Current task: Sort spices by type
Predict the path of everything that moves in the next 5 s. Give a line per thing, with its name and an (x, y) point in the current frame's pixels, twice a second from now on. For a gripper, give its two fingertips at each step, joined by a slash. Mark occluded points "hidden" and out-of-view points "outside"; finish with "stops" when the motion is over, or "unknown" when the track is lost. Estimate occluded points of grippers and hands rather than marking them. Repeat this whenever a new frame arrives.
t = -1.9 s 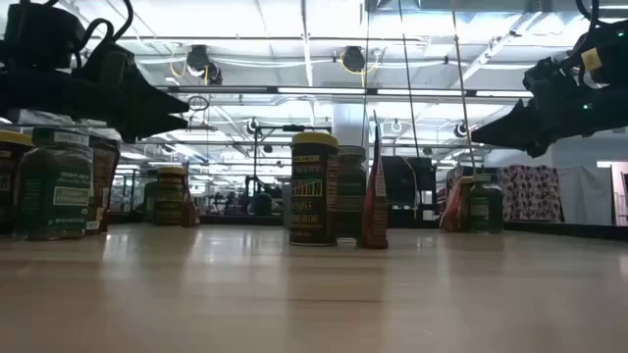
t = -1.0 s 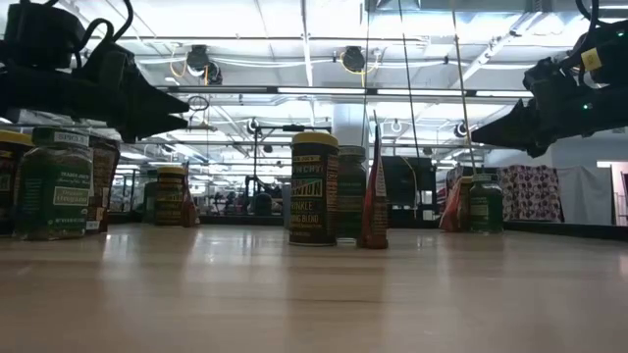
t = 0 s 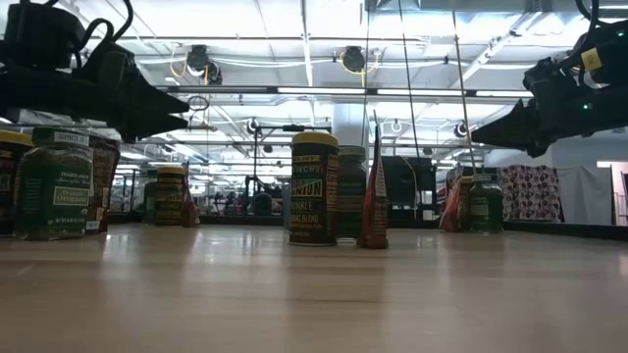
robot's left gripper: (188, 126)/(189, 111) (188, 126)/(189, 111) (188, 126)/(189, 111) (188, 126)/(189, 111) (188, 126)/(189, 111) (188, 127)/(189, 109) (188, 126)/(188, 108) (193, 90)/(189, 69) (200, 74)/(199, 57) (200, 65)/(199, 50) (208, 53)/(210, 39)
robot's right gripper: (473, 136)/(474, 138) (473, 136)/(474, 138) (473, 136)/(474, 138) (473, 136)/(474, 138) (473, 136)/(474, 138) (473, 136)/(474, 138) (472, 130)/(473, 134) (474, 89)/(474, 93) (474, 62)/(473, 66) (455, 54)/(451, 57) (450, 73)/(447, 74)

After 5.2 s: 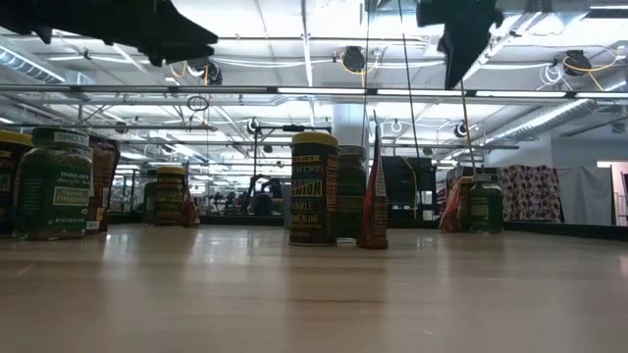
green-label oregano jar: (486, 204) (486, 204) (486, 204) (486, 204) (486, 204) (486, 204) (486, 204) (486, 204) (486, 204) (495, 197) (498, 162)
robot's right gripper: (451, 93)/(449, 94) (460, 120)/(462, 121) (456, 122)/(470, 124) (478, 148)/(491, 149) (485, 168)/(502, 168) (480, 184)/(495, 182) (477, 185)/(492, 183) (477, 193)/(491, 190) (483, 193)/(493, 191) (492, 179)/(500, 178) (491, 140)/(498, 146)

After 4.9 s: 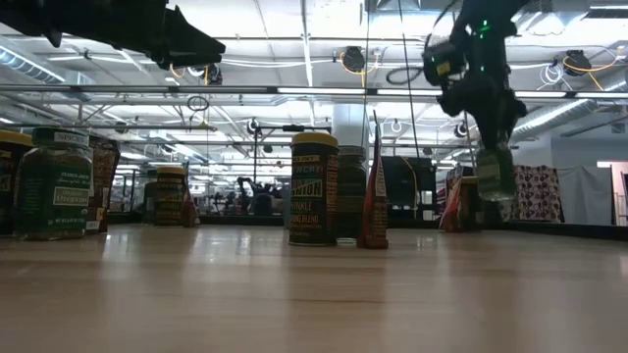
green-label oregano jar: (496, 171) (506, 128) (575, 82) hidden hidden hidden hidden hidden hidden hidden hidden
robot's left gripper: (222, 57)/(226, 48) (223, 54)/(226, 45) (226, 44)/(225, 30) (238, 56)/(238, 42) (246, 53)/(242, 38) (246, 53)/(242, 38) (246, 46)/(241, 29) stops
robot's right gripper: (492, 148)/(500, 152) (508, 103)/(516, 115) (560, 44)/(567, 71) outside outside outside outside outside outside outside outside

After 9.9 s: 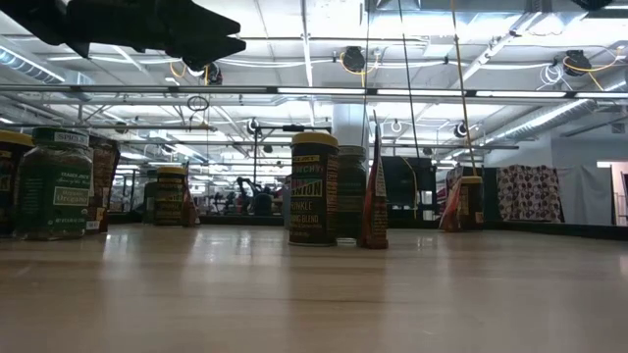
robot's left gripper: (246, 43)/(240, 27) (246, 43)/(240, 27) (246, 44)/(240, 27) (246, 44)/(240, 28) (246, 44)/(240, 28) (246, 44)/(240, 28) (246, 44)/(240, 28) (246, 52)/(239, 35) (222, 70)/(224, 60) (203, 73)/(205, 61) (204, 63)/(206, 49)
robot's right gripper: outside outside outside outside outside outside outside (411, 85)/(412, 87) (367, 93)/(366, 99) (347, 90)/(341, 105) (345, 117)/(340, 130)

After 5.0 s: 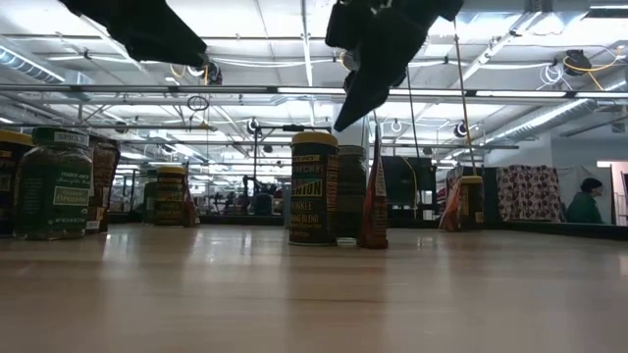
green-label oregano jar: (347, 195) (347, 195) (347, 195) (347, 195) (348, 195) (347, 182) (339, 127) hidden hidden hidden hidden
brown spice pouch: (374, 184) (374, 184) (376, 184) (385, 183) stops
robot's left gripper: (204, 63)/(206, 49) (204, 63)/(206, 49) (204, 63)/(206, 50) (204, 63)/(206, 50) (204, 64)/(206, 51) (204, 64)/(206, 51) (204, 64)/(206, 51) (204, 63)/(206, 50) (210, 57)/(212, 43) (217, 56)/(219, 42) (223, 43)/(227, 24)
robot's right gripper: (345, 117)/(340, 130) (341, 131)/(336, 142) (345, 144)/(339, 153) (343, 162)/(338, 170) (346, 167)/(340, 174) (351, 163)/(346, 169) (339, 77)/(335, 90) outside outside outside outside

